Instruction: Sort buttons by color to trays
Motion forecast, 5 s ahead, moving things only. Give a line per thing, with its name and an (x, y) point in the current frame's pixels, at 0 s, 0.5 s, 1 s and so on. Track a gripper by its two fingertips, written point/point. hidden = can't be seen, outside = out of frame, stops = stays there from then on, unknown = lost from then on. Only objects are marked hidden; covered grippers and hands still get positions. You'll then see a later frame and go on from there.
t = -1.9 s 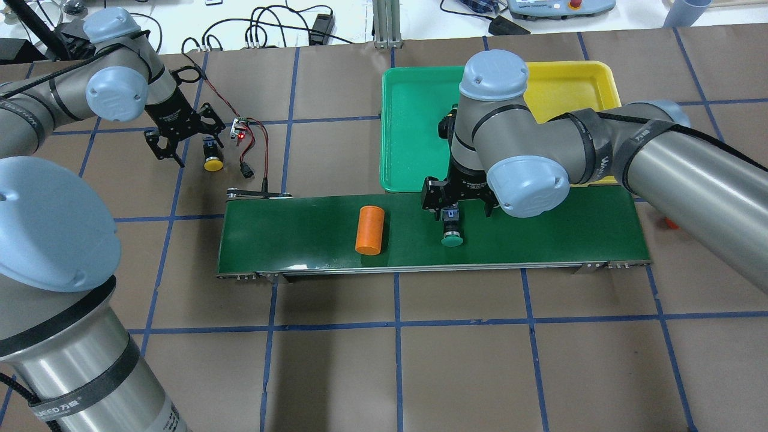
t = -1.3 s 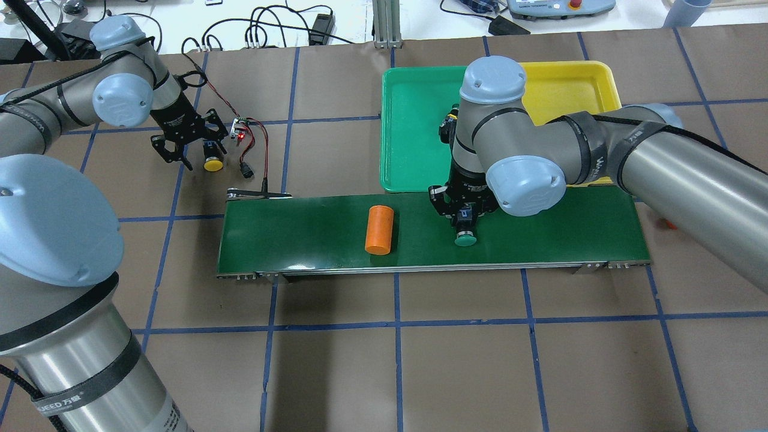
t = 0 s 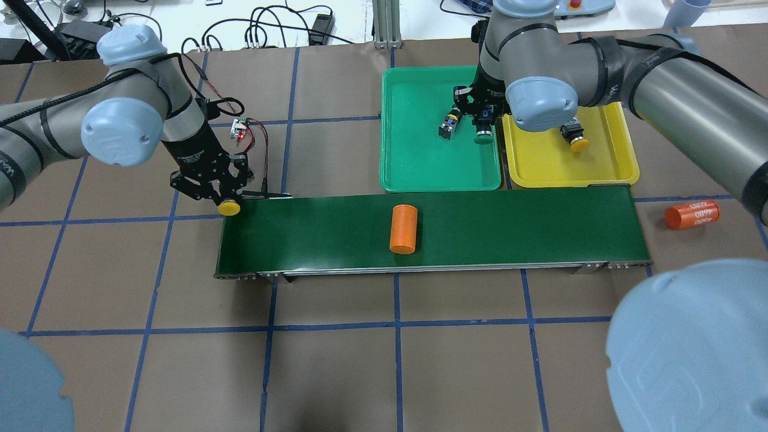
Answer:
green-capped push button: (484, 126) (476, 143) stops
yellow-capped push button: (226, 198) (247, 225) (257, 227) (265, 227) (270, 226) (280, 226) (289, 225) (298, 224) (308, 224) (318, 224) (327, 224)
plain orange cylinder: (403, 229) (411, 228) (421, 228) (431, 228) (442, 227) (452, 227) (462, 227) (472, 227) (482, 226) (492, 226) (501, 225)
robot's left gripper: (224, 206)/(239, 202) (249, 236)/(265, 233) (266, 231)/(282, 228) (249, 228)/(290, 219) (229, 215)/(275, 206) (191, 183)/(246, 176) (163, 176)/(223, 172) (154, 160)/(215, 155) (162, 156)/(222, 149) stops
robot's right gripper: (477, 119)/(493, 119) (468, 121)/(496, 121) (470, 123)/(516, 124) (481, 125)/(531, 127) (482, 123)/(533, 125) (480, 122)/(532, 124) (489, 118)/(545, 121) (494, 123)/(553, 124) (498, 139)/(557, 140) (501, 139)/(561, 141) (503, 142)/(564, 143)

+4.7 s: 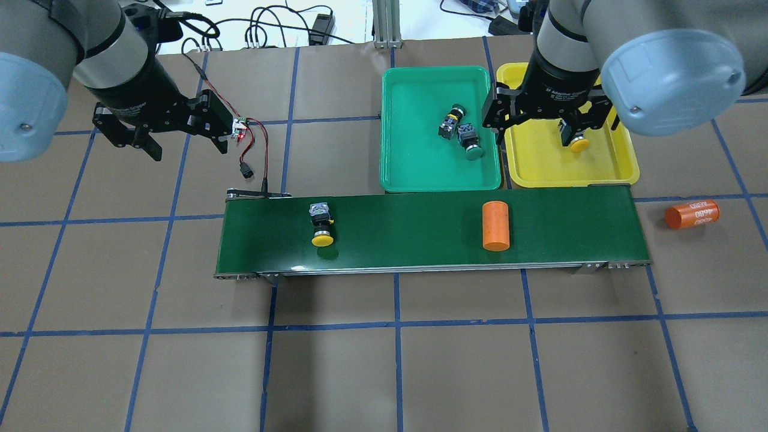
yellow-capped push button: (322, 224) (331, 224) (340, 224) (350, 223) (358, 223) (368, 223) (378, 222) (387, 222) (396, 222) (405, 221) (414, 221)
plain orange cylinder: (496, 226) (505, 225) (515, 225) (525, 224) (535, 224) (544, 224) (554, 223) (564, 223) (574, 223) (584, 222) (593, 222)
robot's right gripper: (501, 139)/(562, 141) (503, 144)/(564, 146) (502, 147)/(562, 149) (498, 152)/(558, 154) (496, 154)/(556, 156) (496, 157)/(556, 158) (499, 170)/(561, 171) (501, 185)/(562, 185) (496, 185)/(555, 186) (484, 176)/(539, 176) (460, 185)/(512, 184)

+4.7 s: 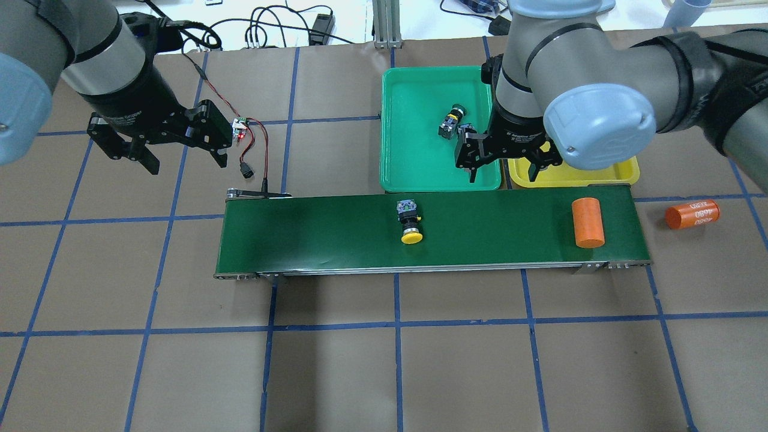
yellow-capped push button: (409, 221) (418, 221) (427, 221) (436, 221) (443, 222) (452, 197) (500, 147) (519, 133) (531, 129) (542, 124) (535, 124)
plain orange cylinder: (588, 222) (597, 222) (606, 222) (615, 222) (621, 221) (629, 221) (622, 219) (608, 217) (593, 216) (577, 215) (563, 213)
robot's right gripper: (476, 178)/(530, 177) (448, 191)/(499, 191) (424, 205)/(472, 206) (418, 217)/(465, 216) (428, 220)/(460, 220) (441, 197)/(462, 197) (487, 141)/(509, 143) (523, 104)/(543, 105) (526, 102)/(544, 102) (536, 105)/(565, 106) (534, 99)/(577, 100)

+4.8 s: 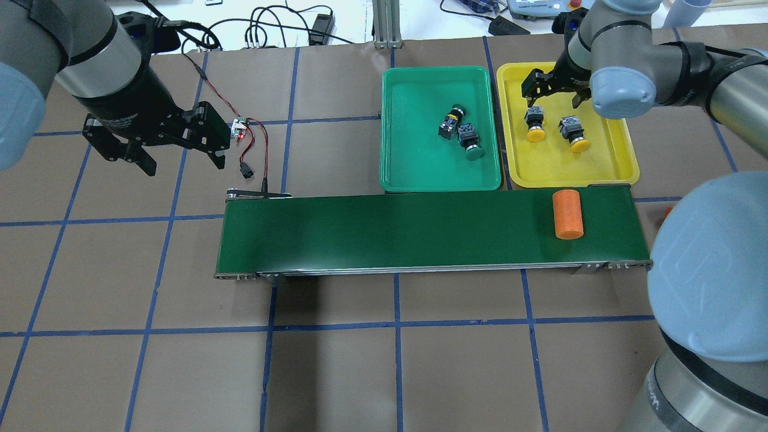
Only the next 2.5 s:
plain orange cylinder: (568, 214) (554, 212) (550, 211) (557, 211) (564, 210) (568, 210)
robot's right gripper: (533, 100)/(574, 101) (539, 102)/(586, 104) (547, 123)/(600, 125) (557, 146)/(618, 150) (552, 157)/(617, 159) (546, 158)/(611, 159)

